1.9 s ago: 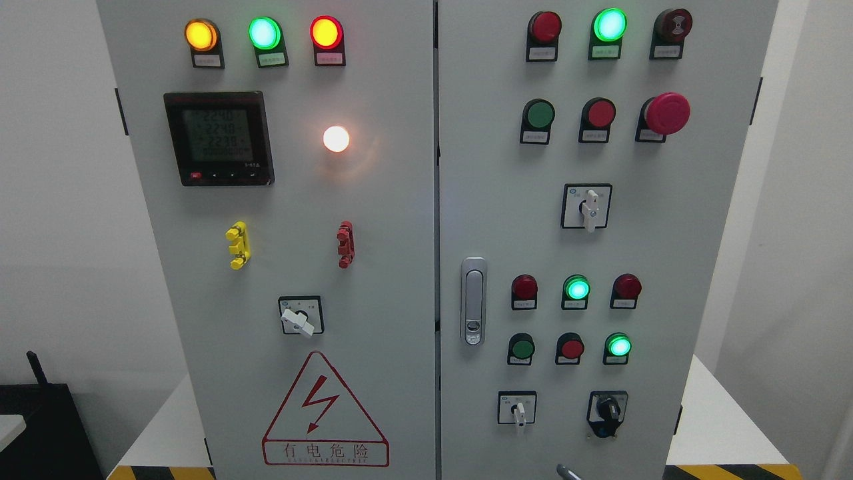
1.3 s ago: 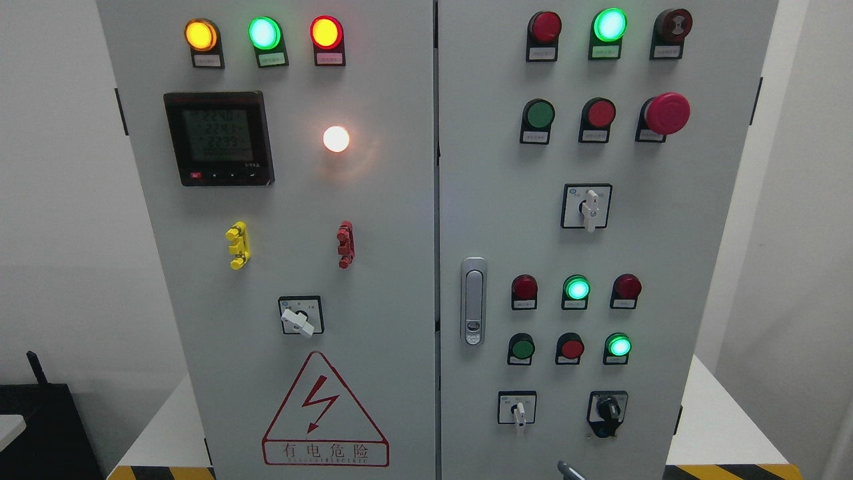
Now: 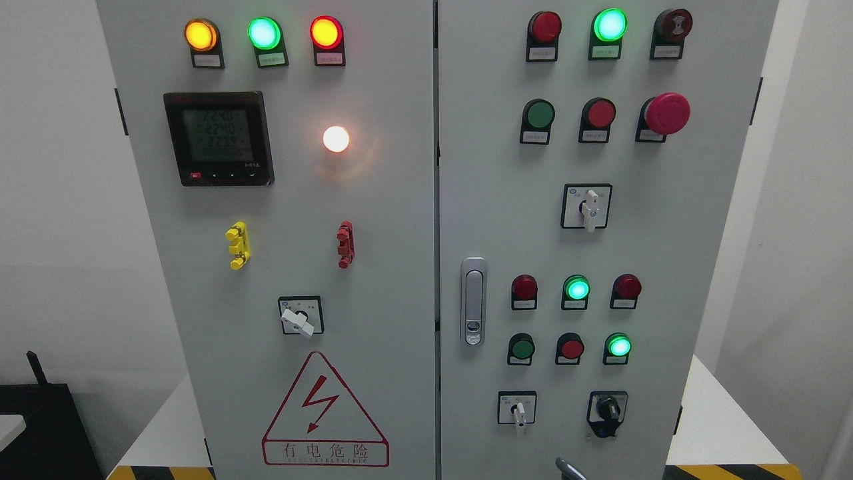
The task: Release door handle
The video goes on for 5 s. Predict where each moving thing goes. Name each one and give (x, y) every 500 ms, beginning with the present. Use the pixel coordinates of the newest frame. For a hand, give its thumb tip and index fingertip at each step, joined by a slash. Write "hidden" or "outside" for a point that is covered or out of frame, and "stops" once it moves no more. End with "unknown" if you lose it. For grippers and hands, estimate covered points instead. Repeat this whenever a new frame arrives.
grey robot hand: (521, 479)/(558, 460) (521, 479)/(562, 452) (514, 479)/(553, 447) (495, 472)/(535, 414) (476, 463)/(516, 382) (460, 442)/(491, 362) (455, 420)/(481, 342) (452, 415)/(477, 336) stops

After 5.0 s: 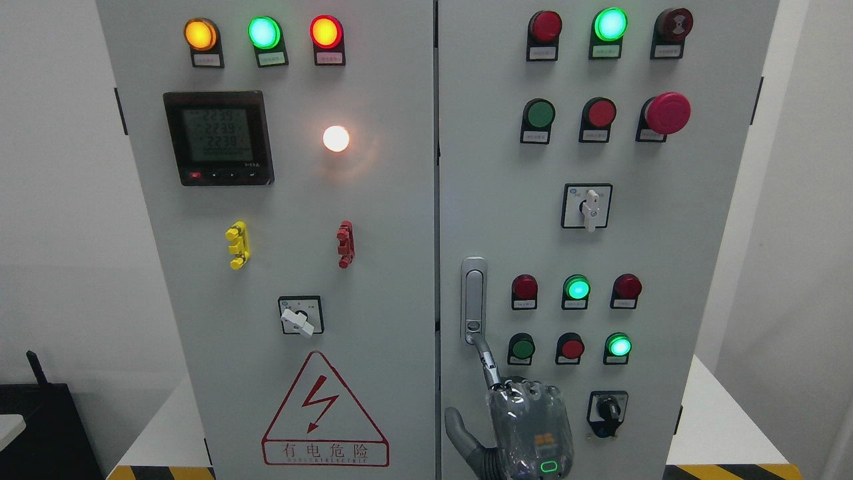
grey robot hand: (450, 411)/(475, 335) (450, 411)/(475, 335) (450, 413)/(475, 335) (450, 415)/(475, 335) (449, 413)/(475, 335) (453, 409)/(477, 332) (453, 412)/(475, 351) (457, 407)/(479, 384) (460, 394)/(491, 401) (463, 376)/(503, 401) (466, 364)/(508, 390)

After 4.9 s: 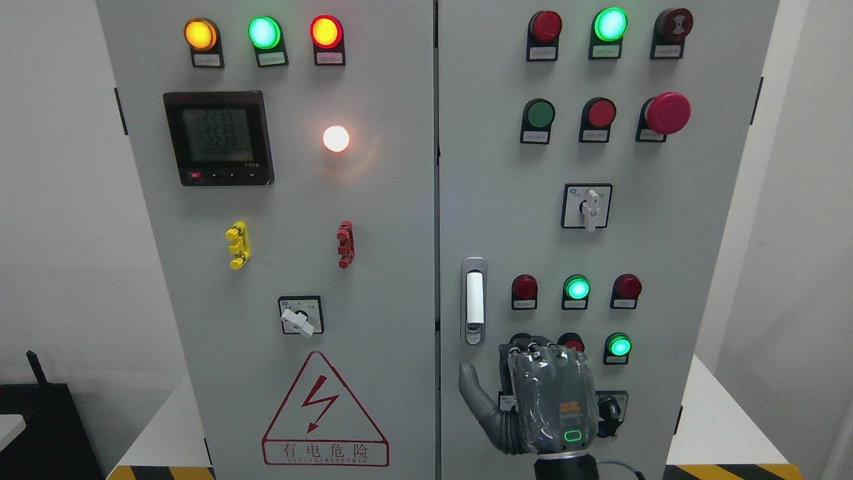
grey robot hand: (467, 367)/(508, 392) (464, 353)/(507, 380) (462, 342)/(505, 370) (461, 333)/(504, 361) (461, 329)/(504, 357) (461, 328)/(504, 355) (461, 326)/(504, 354) (462, 325)/(505, 353) stops

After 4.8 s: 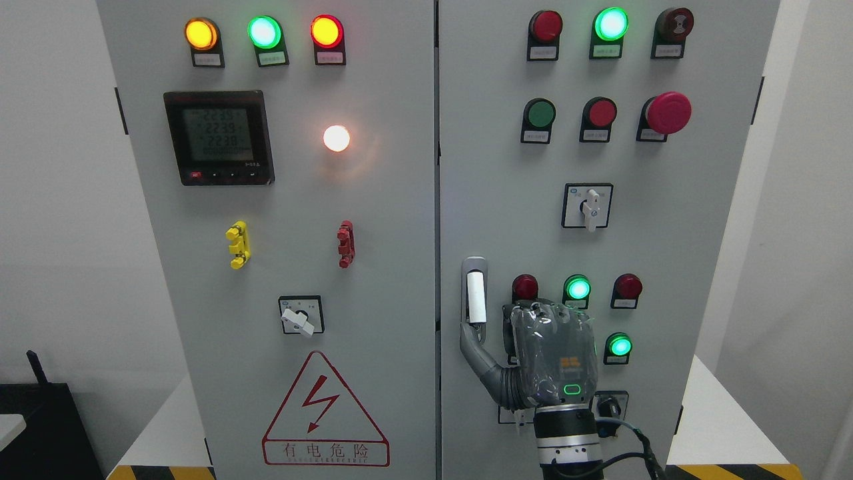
grey robot hand: (467, 321)/(510, 353) (468, 321)/(512, 353) (469, 320)/(513, 352) (470, 320)/(515, 352) (473, 318)/(518, 351) (476, 317)/(521, 350) (478, 317)/(522, 350) (480, 317)/(524, 349) (485, 315)/(528, 347) (490, 312)/(533, 344) (494, 309)/(537, 341)

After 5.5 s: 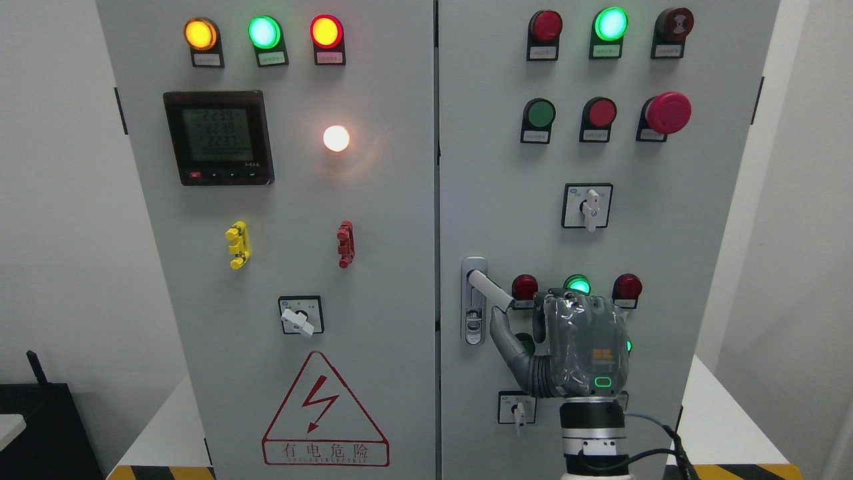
grey robot hand: (496, 308)/(538, 340) (497, 306)/(540, 338) (498, 303)/(541, 335) (499, 301)/(542, 332) (500, 300)/(542, 331) (501, 299)/(544, 330) (504, 297)/(547, 328) (506, 301)/(548, 333) (512, 316)/(550, 345) (518, 337)/(553, 357) (541, 354)/(555, 334)

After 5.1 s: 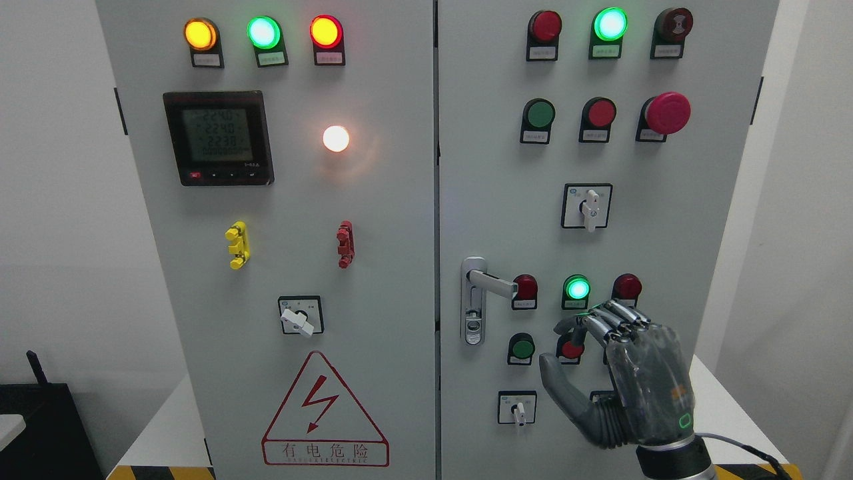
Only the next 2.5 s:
grey robot hand: (546, 357)/(556, 329) (556, 357)/(565, 293) (562, 357)/(572, 276) (565, 359)/(577, 274) (566, 363)/(578, 274) (565, 368)/(578, 276)

